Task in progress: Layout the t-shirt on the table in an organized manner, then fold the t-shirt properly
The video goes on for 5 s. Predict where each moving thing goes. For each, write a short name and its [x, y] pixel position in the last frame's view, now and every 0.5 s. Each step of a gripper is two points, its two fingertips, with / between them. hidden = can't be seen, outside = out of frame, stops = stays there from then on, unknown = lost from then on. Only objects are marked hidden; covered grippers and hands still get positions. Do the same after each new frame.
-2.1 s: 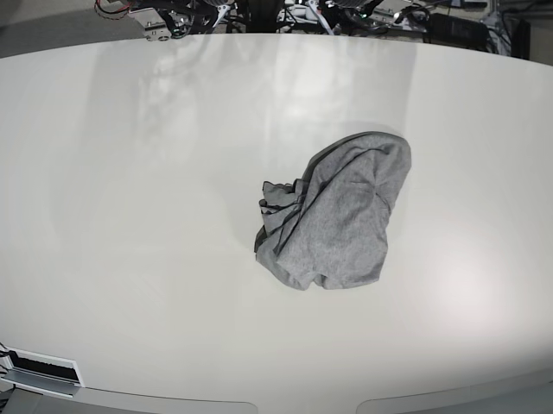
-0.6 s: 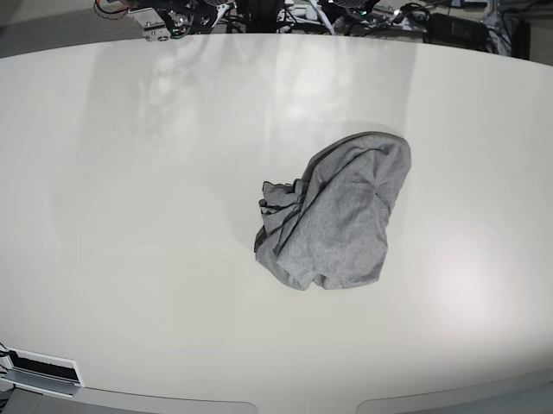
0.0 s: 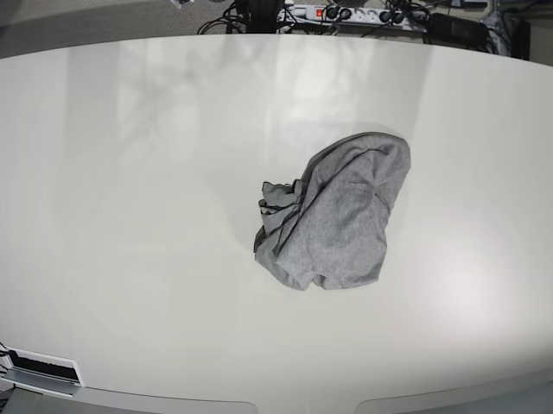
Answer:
grey t-shirt: [335, 214] [335, 214] [335, 214] [335, 214] [335, 214] [330, 226] [264, 260] [237, 277] [235, 282] [223, 270] [228, 260]
robot's left gripper: outside outside [420, 41]/[419, 41] [440, 155]/[440, 154] [447, 132]/[447, 131] [447, 132]/[447, 131] [444, 129]/[444, 129] stops
robot's right gripper: outside outside [131, 31]/[130, 31] [238, 136]/[237, 138] [339, 185]/[336, 188] [340, 217]/[338, 219] [244, 342]/[242, 344] [170, 357]/[168, 358] [114, 409]/[112, 409] [296, 313]/[294, 316] outside

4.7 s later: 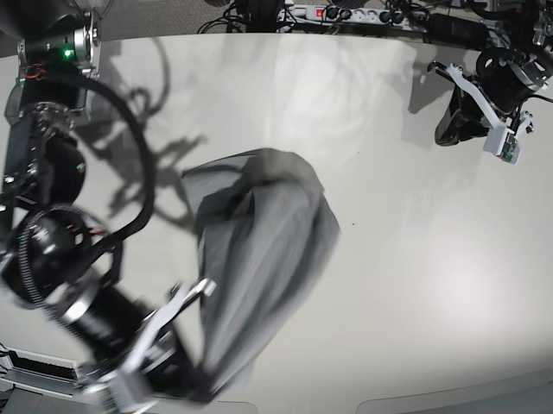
grey t-shirt: [259, 248] [208, 268] [178, 277] [181, 271] [184, 268] [185, 266] [181, 261] [202, 239] [278, 187] [297, 176] [299, 177]
robot's left gripper: [445, 127]/[444, 127] [445, 129]/[444, 128] [440, 126]/[440, 126] [440, 126]/[440, 126] [439, 126]/[439, 126] [437, 124]/[436, 124] [431, 122]/[431, 122] [434, 120]/[434, 120] [441, 122]/[441, 122] stops
robot's right gripper: [221, 395]/[218, 397] outside [64, 399]/[61, 399] [66, 371]/[22, 370] [92, 285]/[56, 290] [137, 230]/[106, 247] [115, 202]/[110, 204] [221, 190]/[221, 190] [361, 240]/[351, 253] [229, 271]/[204, 285] [233, 222]/[210, 231]

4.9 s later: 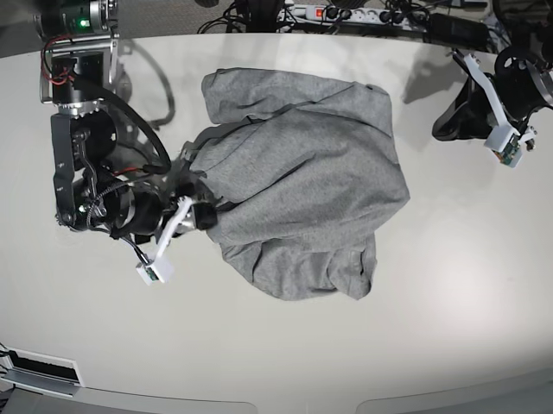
grey t-shirt: [299, 177] [298, 178] [297, 179] [296, 179] [234, 195] [173, 211] [152, 216] [158, 214] [158, 214] [159, 215] [182, 226]
robot's left gripper: [442, 119]/[442, 119] [442, 119]/[441, 119] [442, 119]/[441, 119] [442, 119]/[442, 119] [442, 119]/[441, 119] [440, 119]/[440, 119] [411, 159]/[380, 137] [334, 173]/[305, 162] [303, 169]/[277, 167] [285, 177]/[283, 177] [325, 247]/[324, 246]
robot's right gripper: [223, 220]/[199, 229] [223, 236]/[198, 243] [245, 216]/[222, 224] [251, 280]/[249, 282] [107, 381]/[103, 383] [29, 315]/[26, 315] [36, 310]/[20, 311] [36, 310]/[20, 311] [45, 315]/[30, 317] [45, 315]/[30, 317] [84, 264]/[71, 272]

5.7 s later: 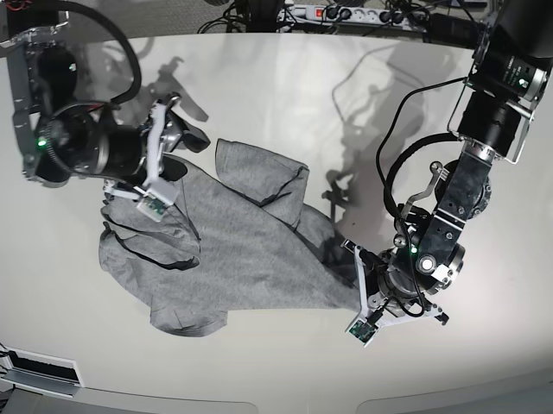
grey t-shirt: [220, 244] [220, 244] [226, 276] [233, 317] [230, 347] [212, 362] [233, 297] [240, 266] [238, 255] stops
robot's left gripper: [390, 298]/[388, 297] [390, 297]/[388, 295] [388, 298]/[387, 296] [446, 382]/[445, 381] outside outside [424, 318]/[424, 317] [431, 222]/[430, 222] stops
robot's right gripper: [210, 143]/[191, 170] [200, 143]/[181, 169] [160, 182]/[158, 184] [79, 335]/[76, 337] outside [27, 394]/[25, 396] [68, 259]/[66, 262] [86, 199]/[84, 201] [86, 263]/[61, 280] [147, 183]/[130, 204] [210, 108]/[195, 130]

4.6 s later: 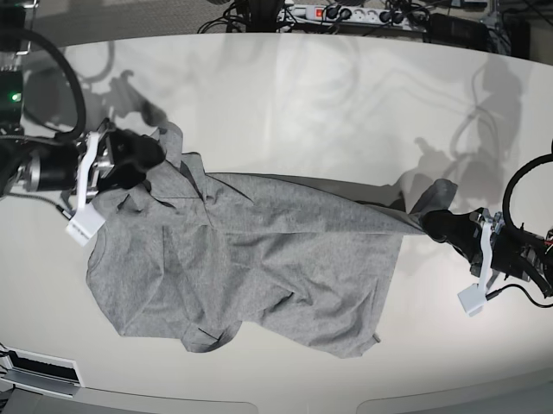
grey t-shirt: [239, 253] [239, 253] [239, 253] [239, 253] [239, 253] [246, 266] [251, 299] [251, 322] [248, 308] [245, 281] [240, 233]
robot's left gripper: [432, 223]/[432, 222] [432, 223]/[432, 222] [432, 223]/[432, 222] [432, 223]/[432, 222] [433, 223]/[433, 222] [476, 272]/[475, 272] [470, 310]/[469, 310] outside outside [420, 368]/[419, 368] [404, 244]/[403, 244]
robot's right gripper: [160, 160]/[144, 181] [207, 104]/[190, 126] [188, 130]/[167, 153] [177, 140]/[155, 160] [149, 163]/[147, 165] [87, 249]/[85, 252] [63, 258]/[61, 260] [3, 404]/[1, 406] outside [41, 255]/[40, 258] [64, 148]/[62, 151]

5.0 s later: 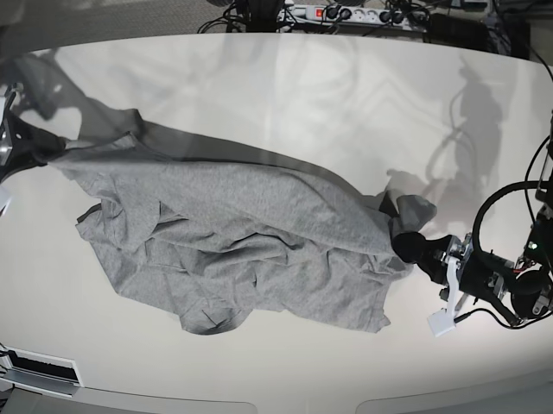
grey t-shirt: [240, 233] [242, 201] [244, 168] [245, 155] [246, 163] [246, 174] [247, 182] [249, 186] stops
robot's left gripper: [404, 244]/[403, 244] [415, 144]/[415, 143] [458, 69]/[458, 67] [458, 37]/[457, 36] [453, 57]/[453, 56] [455, 108]/[454, 106] [456, 141]/[455, 139] [463, 161]/[462, 159] [484, 220]/[466, 189] [490, 177]/[472, 149] [532, 214]/[510, 205]
robot's right gripper: [64, 148]/[62, 151] [74, 77]/[72, 80] [78, 32]/[77, 35] [79, 26]/[77, 29] [81, 80]/[79, 82] [69, 120]/[68, 123] [69, 139]/[67, 141] [70, 158]/[69, 160] [63, 197]/[40, 220] [99, 128]/[77, 145] [98, 143]/[77, 149]

